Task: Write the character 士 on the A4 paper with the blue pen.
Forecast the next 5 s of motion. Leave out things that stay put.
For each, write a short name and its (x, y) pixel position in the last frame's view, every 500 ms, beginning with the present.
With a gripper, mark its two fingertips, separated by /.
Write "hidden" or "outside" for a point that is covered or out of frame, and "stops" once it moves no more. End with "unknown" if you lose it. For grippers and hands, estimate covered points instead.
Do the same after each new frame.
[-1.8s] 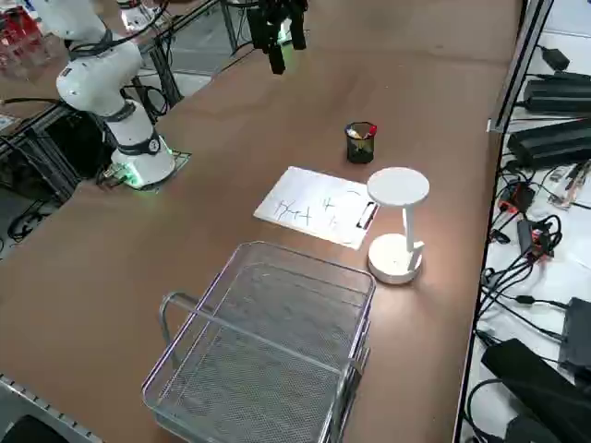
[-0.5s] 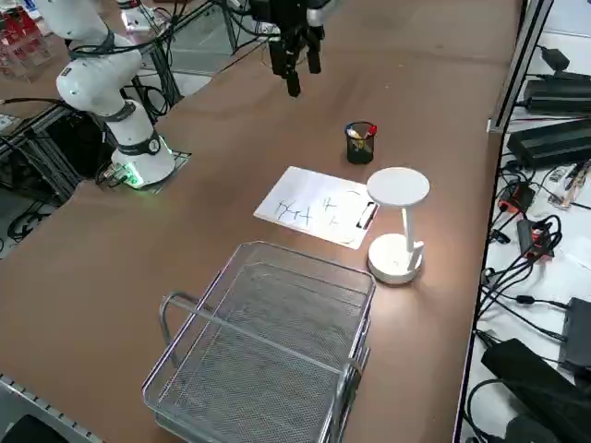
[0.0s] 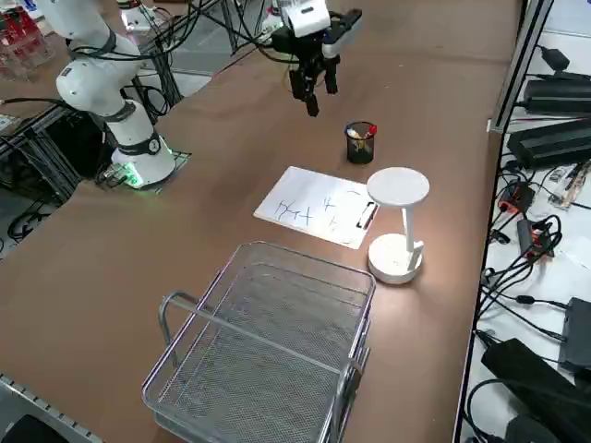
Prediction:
gripper: (313, 115)/(333, 93) (327, 121)/(349, 99) (337, 125)/(359, 104) (342, 132)/(363, 113) (338, 139)/(357, 120) (337, 142)/(354, 125) (338, 140)/(354, 123) (341, 140)/(354, 123) (347, 137)/(359, 121) (346, 138)/(358, 121) (339, 142)/(350, 125)

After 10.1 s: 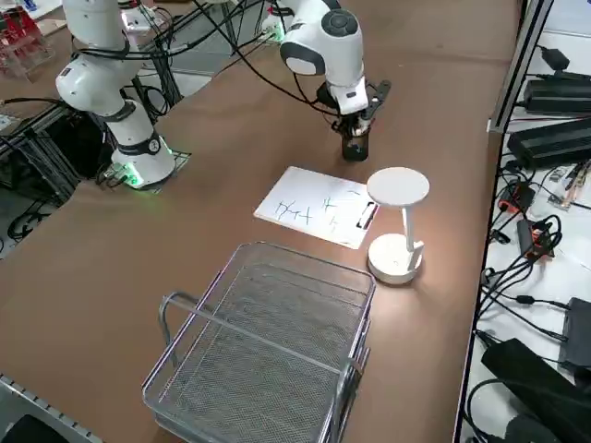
blue marker pen: (352, 141) (355, 139) (350, 133) (344, 126) (337, 119) (323, 131) (306, 148) (289, 166) (283, 172) stops
gripper: (349, 137)/(353, 132) (350, 135)/(353, 131) (352, 128)/(356, 123) (348, 113)/(351, 108) (335, 107)/(338, 102) (310, 135)/(312, 130) (293, 162)/(295, 158) (284, 166)/(287, 162) (279, 165)/(281, 161) (277, 169)/(280, 165) (278, 170)/(281, 166)

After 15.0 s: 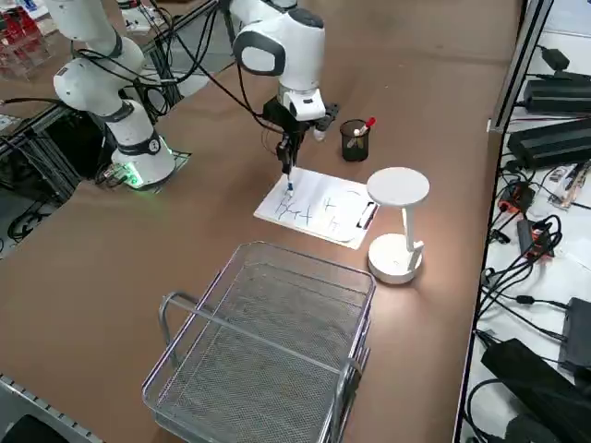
blue marker pen: (289, 177) (292, 174) (295, 171) (299, 167) (298, 172) (298, 177) (299, 177) (302, 173) (303, 169) (301, 172) (300, 177)
gripper: (288, 171)/(290, 167) (290, 167)/(293, 163) (292, 164)/(295, 160) (297, 161)/(300, 157) (299, 160)/(301, 157) (296, 168)/(298, 164) (295, 172)/(296, 169) (300, 165)/(299, 161) (302, 160)/(300, 157) (301, 167)/(297, 164) (300, 171)/(295, 168)

